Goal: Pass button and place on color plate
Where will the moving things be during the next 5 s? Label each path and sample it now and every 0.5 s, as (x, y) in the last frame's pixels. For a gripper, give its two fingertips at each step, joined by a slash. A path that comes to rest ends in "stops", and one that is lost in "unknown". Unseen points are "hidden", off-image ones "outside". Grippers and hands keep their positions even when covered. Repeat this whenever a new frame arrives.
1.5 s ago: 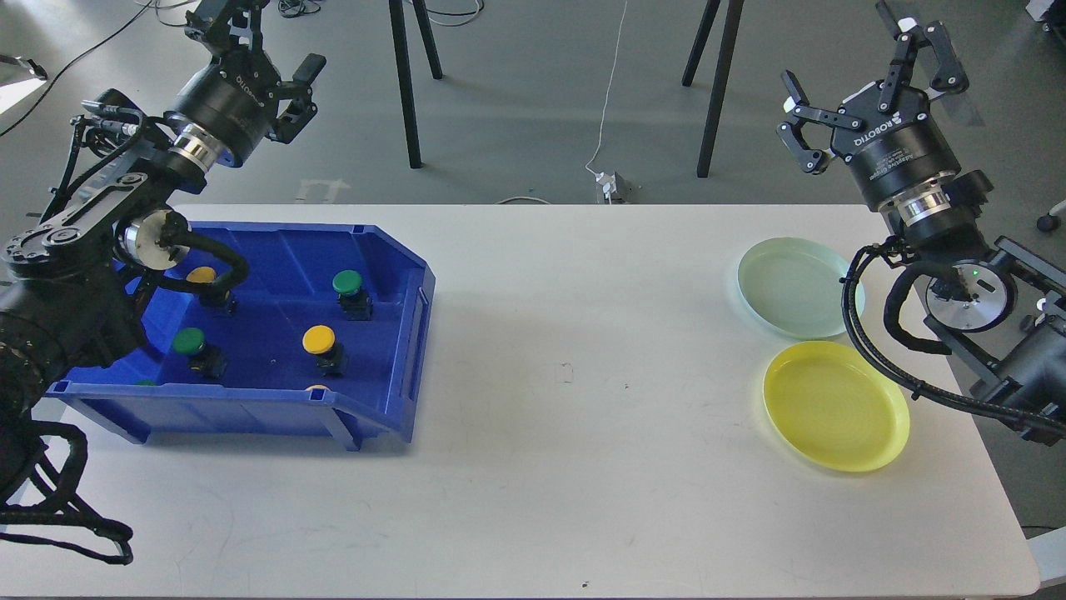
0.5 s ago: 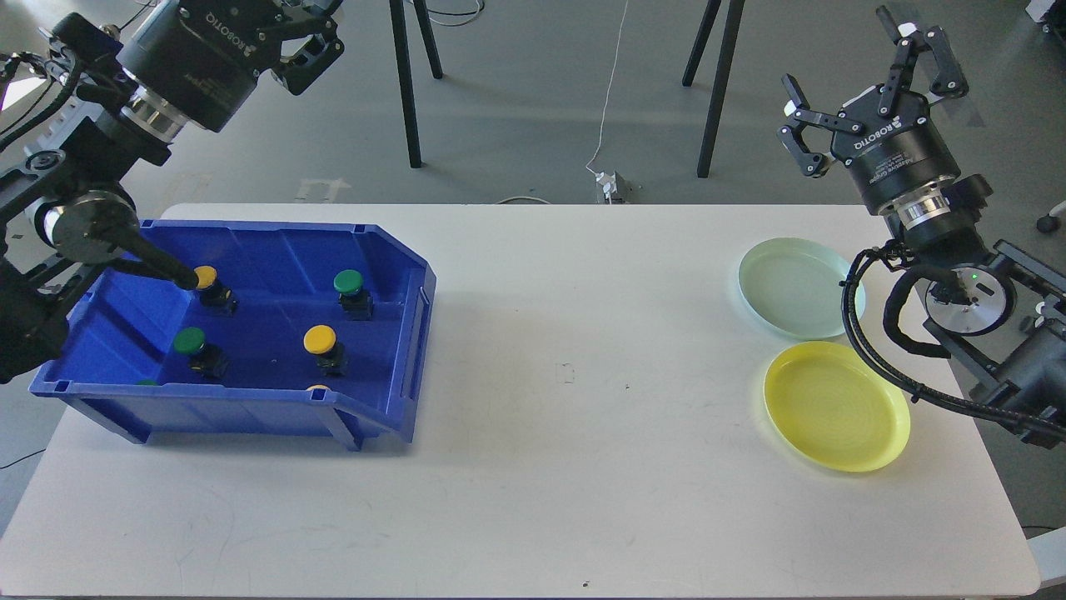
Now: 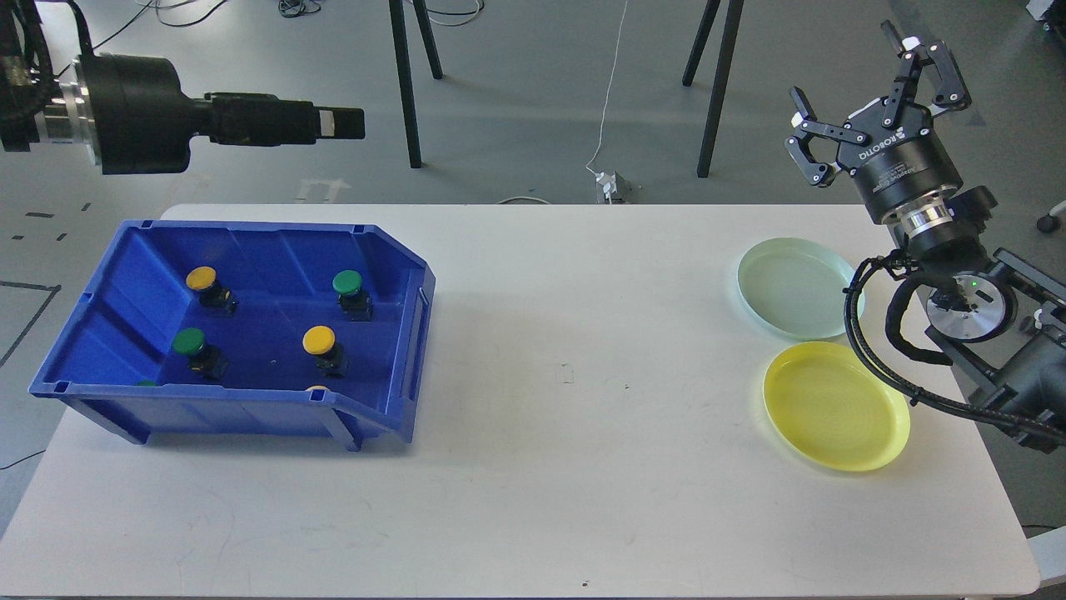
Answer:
yellow push button: (323, 348) (323, 348) (323, 348) (323, 348) (323, 348) (328, 349) (329, 349) (330, 350) (331, 350) (335, 350) (337, 293)
robot's left gripper: (339, 75)/(303, 91) (352, 280)/(304, 247) (348, 319)/(301, 289) (346, 345)/(300, 317) (351, 350)/(304, 324) (334, 349)/(288, 326) (339, 358)/(300, 338) (339, 358)/(306, 342) (343, 354)/(314, 341) (338, 347)/(327, 343) (310, 297)/(299, 294)
robot's right gripper: (884, 27)/(799, 86) (900, 34)/(816, 92) (920, 42)/(837, 99) (921, 47)/(837, 104) (922, 51)/(839, 107) (925, 56)/(843, 112) (924, 65)/(842, 120) (923, 70)/(842, 125) (924, 77)/(844, 131) stops

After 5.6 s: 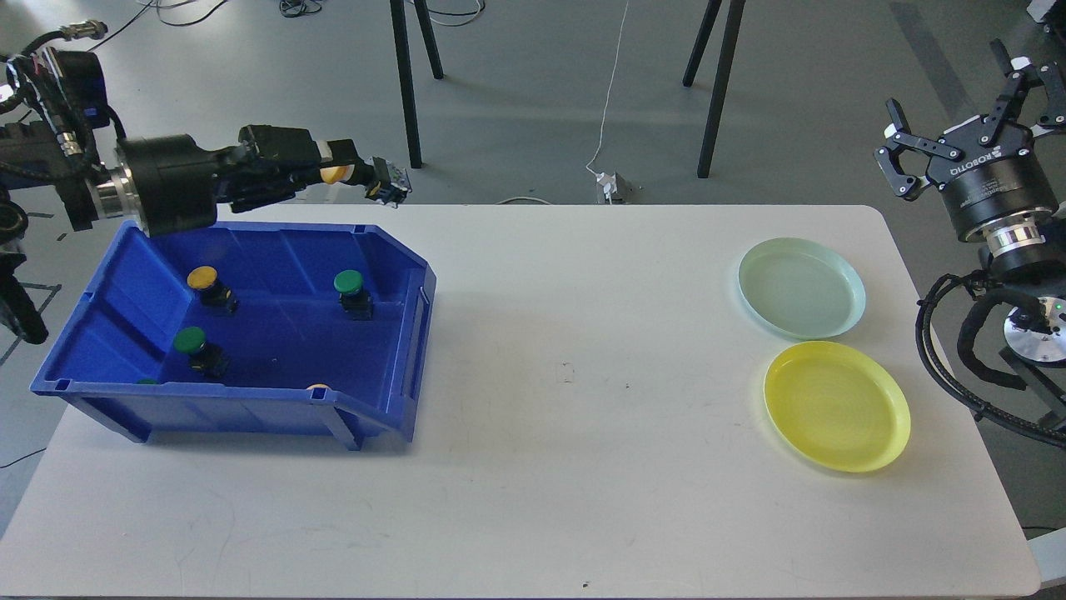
yellow push button: (366, 178) (528, 177) (530, 173) (530, 174) (530, 175) (525, 177) (520, 179) (548, 172) (858, 218) (919, 357) (886, 371)
robot's left gripper: (330, 164)/(323, 172) (501, 162)/(501, 177) (501, 162)/(501, 178) (502, 164)/(502, 179) (502, 165)/(502, 180) (501, 164)/(501, 180) (491, 170)/(491, 186) (473, 130)/(481, 189) (492, 46)/(516, 119) (541, 70)/(559, 141) (541, 70)/(560, 141)
robot's right gripper: (990, 47)/(894, 101) (781, 117)/(715, 180) (655, 172)/(599, 235) (604, 153)/(553, 224) (560, 139)/(519, 216) (539, 153)/(518, 196) (522, 176)/(521, 177) (539, 167)/(538, 167) (856, 197)/(855, 197) (936, 350)/(936, 352) (896, 357)/(904, 378)

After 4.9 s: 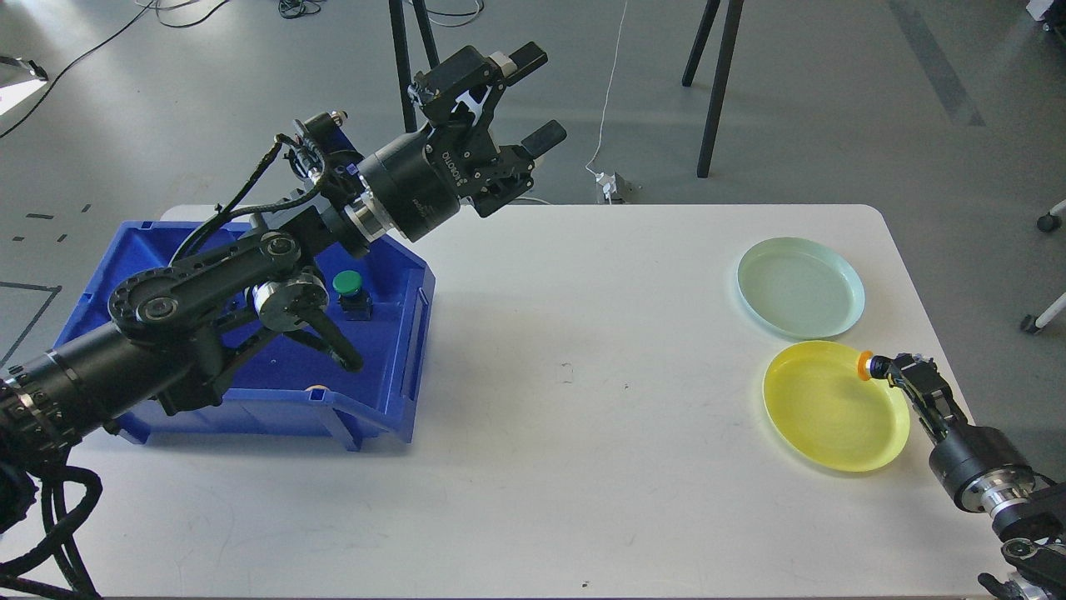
yellow push button: (889, 370) (858, 382) (827, 395) (810, 402) stops
robot's left gripper: (541, 70)/(560, 141) (540, 70)/(559, 141) (533, 65)/(552, 137) (399, 60)/(421, 131) (326, 177)/(291, 193) (243, 305)/(188, 283) (227, 326)/(170, 304) (223, 339)/(166, 316) (225, 344)/(167, 321) (225, 348)/(168, 327) (221, 352)/(164, 329)
robot's right gripper: (901, 358)/(909, 377) (869, 359)/(877, 384) (894, 246)/(876, 297) (888, 24)/(813, 91) (786, 28)/(725, 107) (798, 48)/(738, 125) (796, 59)/(737, 134) (797, 69)/(739, 143) (797, 77)/(739, 150) (793, 80)/(735, 153) (793, 86)/(736, 158)

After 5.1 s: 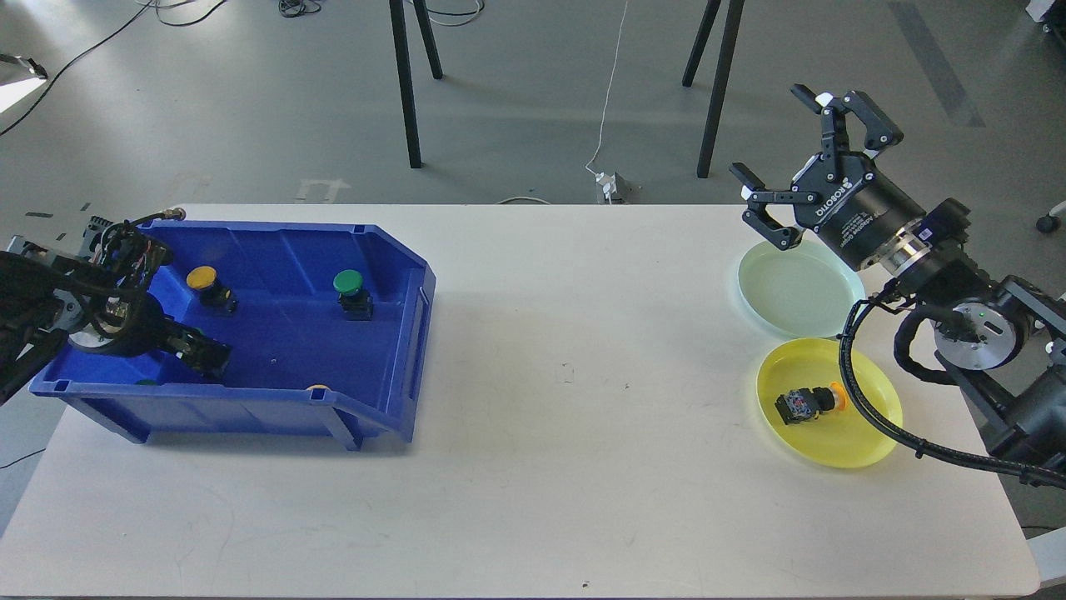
green push button: (198, 352) (198, 352) (198, 352) (205, 351) (218, 324) (270, 216) (454, 180) (486, 227) stops
robot's left gripper: (221, 352)/(164, 329) (219, 352)/(168, 331) (220, 353)/(169, 332) (210, 350)/(188, 341) (220, 335)/(211, 331) (211, 193)/(201, 189) (430, 167)/(427, 175) (469, 221)/(466, 230) (470, 221)/(467, 230) (469, 221)/(466, 230) (466, 201)/(454, 240)
robot's right gripper: (794, 88)/(736, 159) (794, 89)/(737, 161) (796, 90)/(739, 161) (801, 88)/(743, 160) (804, 89)/(746, 160) (824, 78)/(760, 149) (788, 99)/(732, 167) (596, 182)/(562, 250) (521, 201)/(494, 270) (483, 235)/(482, 236) (491, 228)/(491, 228)

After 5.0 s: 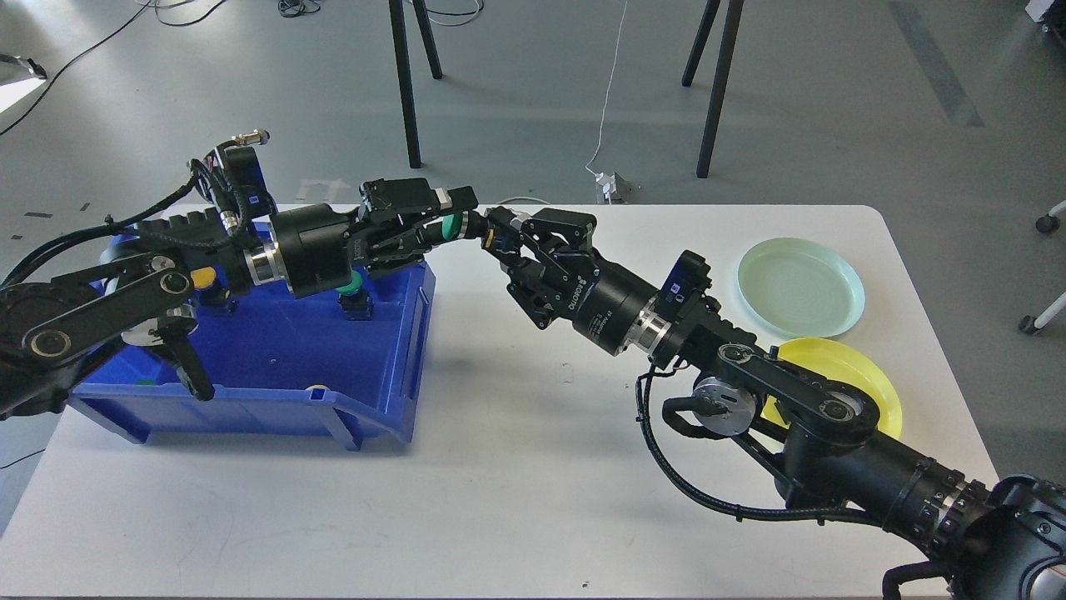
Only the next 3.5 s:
green push button: (481, 230) (579, 241) (706, 255) (810, 270) (811, 289) (807, 306) stops
robot's left gripper: (465, 200)/(454, 239) (460, 186)/(451, 230) (457, 187)/(448, 231) (455, 186)/(448, 232) (454, 185)/(447, 232) (456, 184)/(450, 231) (393, 73)/(407, 136) outside/(275, 33)
robot's right gripper: (491, 227)/(491, 228) (617, 171)/(617, 171) (819, 231)/(819, 231) (812, 256)/(824, 264) (815, 268)/(838, 284) (830, 230)/(864, 266) (908, 60)/(888, 126) outside/(859, 13)

